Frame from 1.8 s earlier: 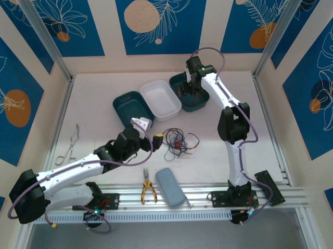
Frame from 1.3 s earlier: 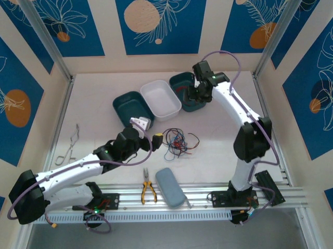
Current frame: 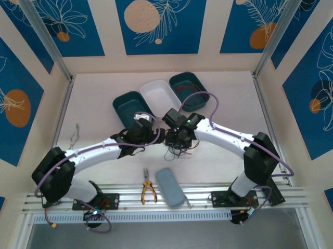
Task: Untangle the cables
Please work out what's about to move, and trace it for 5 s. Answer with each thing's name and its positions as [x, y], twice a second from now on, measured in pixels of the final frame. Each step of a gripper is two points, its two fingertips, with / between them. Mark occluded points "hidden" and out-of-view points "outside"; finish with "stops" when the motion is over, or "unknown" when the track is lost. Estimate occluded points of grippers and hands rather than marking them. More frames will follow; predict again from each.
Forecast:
red cable: [182, 145] [182, 144] [180, 143] [179, 141] [177, 139] [177, 138] [178, 138] [179, 136] [184, 133] [189, 130] [197, 124]
blue cable: [174, 147] [174, 147] [174, 147] [175, 147] [175, 146] [176, 146] [178, 147] [181, 148] stops
robot's left gripper: [144, 132]/[161, 132] [143, 133]/[161, 132] [142, 133]/[160, 132] [142, 132]/[159, 133] [153, 129]/[166, 132] [161, 130]/[171, 134] [166, 128]/[175, 131] [168, 134]/[176, 136] [169, 137]/[177, 139] stops
robot's right gripper: [171, 143]/[181, 144] [172, 137]/[180, 139] [176, 137]/[176, 137] [174, 132]/[174, 132] [175, 126]/[176, 126] [177, 125]/[177, 125] [176, 125]/[177, 125] [179, 123]/[179, 123] [184, 116]/[184, 116] [186, 110]/[187, 110] [198, 103]/[199, 103]

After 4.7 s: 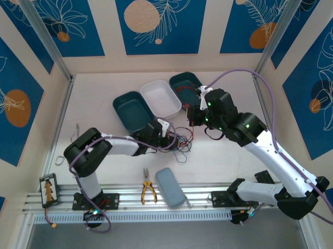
red cable: [191, 129] [200, 121] [207, 109] [208, 96] [201, 94] [194, 91] [193, 93] [193, 95] [191, 98] stops
robot's left gripper: [170, 140]/[178, 142] [169, 134]/[180, 138] [161, 129]/[175, 135] [147, 126]/[163, 132] [141, 128]/[158, 133] [135, 129]/[153, 134] stops
robot's right gripper: [190, 110]/[190, 110] [202, 100]/[202, 100] [208, 87]/[209, 87] [210, 74]/[210, 74] [201, 67]/[201, 67] [191, 71]/[191, 71] [186, 84]/[187, 84] [189, 89]/[189, 89] [187, 95]/[187, 95] [187, 96]/[187, 96] [183, 98]/[187, 98]

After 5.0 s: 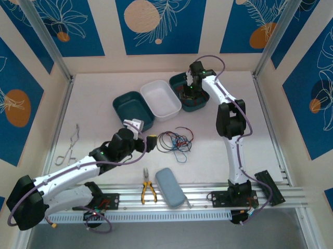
black cable: [173, 142] [173, 142] [173, 142] [173, 142] [173, 142] [173, 142] [175, 142] [177, 143] [178, 143] [180, 145] [181, 146]
blue cable: [181, 148] [181, 148] [181, 148] [181, 148] [181, 148] [181, 148] [183, 148] [186, 147] [187, 148] [188, 150] [190, 151]
robot's left gripper: [137, 131]/[154, 136] [136, 131]/[154, 137] [150, 129]/[166, 135] [165, 133]/[178, 138] [168, 136]/[178, 140] [169, 138]/[177, 141] [169, 139]/[176, 142] [172, 141]/[173, 142] [166, 147]/[166, 147] [164, 144]/[170, 146] [179, 137]/[188, 144]
robot's right gripper: [183, 98]/[187, 98] [185, 88]/[191, 88] [193, 116]/[199, 117] [195, 131]/[200, 132] [191, 134]/[196, 136] [191, 136]/[195, 137] [194, 138]/[194, 138] [197, 133]/[197, 133] [197, 139]/[198, 139] [196, 138]/[199, 139] [198, 140]/[201, 141]

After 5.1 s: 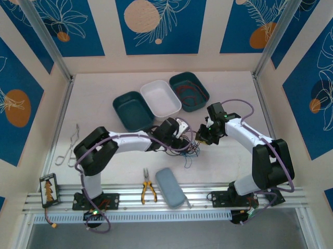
red cable: [189, 142] [188, 142] [187, 142] [187, 142] [187, 142] [187, 142] [190, 139] [194, 131] [190, 129] [186, 127] [183, 123]
black cable: [181, 146] [180, 146] [179, 145] [179, 145] [179, 145] [179, 145] [180, 145] [189, 144] [187, 143] [185, 140] [181, 137]
blue cable: [190, 151] [189, 150] [189, 149] [189, 149] [189, 149] [189, 149] [189, 148] [195, 142] [192, 139] [189, 136] [186, 134]
robot's left gripper: [180, 139]/[188, 145] [182, 143]/[183, 144] [182, 143]/[183, 144] [182, 143]/[183, 144] [182, 143]/[183, 144] [182, 143]/[183, 144] [182, 143]/[183, 144] [177, 146]/[178, 147] [171, 140]/[177, 143] [169, 127]/[179, 135] [174, 128]/[184, 134]
robot's right gripper: [198, 140]/[201, 141] [200, 139]/[204, 141] [200, 137]/[202, 139] [196, 134]/[198, 136] [194, 135]/[196, 137] [194, 137]/[195, 137] [199, 133]/[199, 133] [200, 119]/[201, 119] [196, 115]/[196, 115] [192, 114]/[192, 114] [186, 112]/[186, 112]

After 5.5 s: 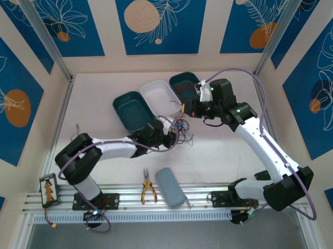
red cable: [180, 120] [183, 114] [187, 108] [195, 103] [204, 95] [213, 83] [219, 73] [220, 66] [217, 61] [214, 57] [207, 59]
black cable: [178, 134] [174, 135] [171, 136] [172, 135] [174, 135] [175, 136] [174, 137] [172, 138] [171, 140] stops
blue cable: [184, 132] [181, 133] [178, 134] [178, 135] [178, 134] [177, 134] [176, 136] [176, 139] [177, 143] [178, 146] [178, 147]
robot's left gripper: [174, 133]/[178, 135] [175, 138]/[175, 138] [171, 143]/[171, 143] [171, 142]/[171, 143] [170, 144]/[170, 144] [169, 146]/[169, 146] [168, 147]/[168, 147] [167, 149]/[167, 149] [165, 148]/[170, 151] [158, 136]/[171, 145] [142, 129]/[159, 136]
robot's right gripper: [183, 109]/[183, 109] [191, 98]/[191, 98] [203, 84]/[203, 84] [217, 74]/[218, 74] [232, 64]/[232, 64] [243, 49]/[243, 48] [255, 31]/[256, 31] [270, 15]/[271, 15] [268, 5]/[269, 5] [239, 10]/[240, 10] [217, 12]/[217, 12]

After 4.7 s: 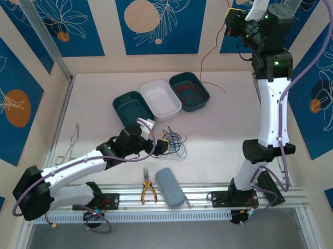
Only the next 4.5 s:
red cable: [213, 55] [204, 61] [194, 68] [189, 80] [191, 90] [194, 91] [195, 92] [190, 92] stops
robot's left gripper: [152, 133]/[167, 141] [138, 128]/[156, 135] [135, 130]/[153, 137] [136, 131]/[153, 138] [136, 131]/[154, 138] [137, 131]/[154, 138] [138, 133]/[155, 140] stops
robot's right gripper: [229, 11]/[230, 11] [210, 16]/[210, 16] [201, 30]/[202, 30] [203, 57]/[203, 57] [206, 75]/[206, 75] [215, 79]/[215, 79] [217, 78]/[217, 78] [196, 77]/[196, 77] [190, 85]/[190, 85] [190, 87]/[194, 87]

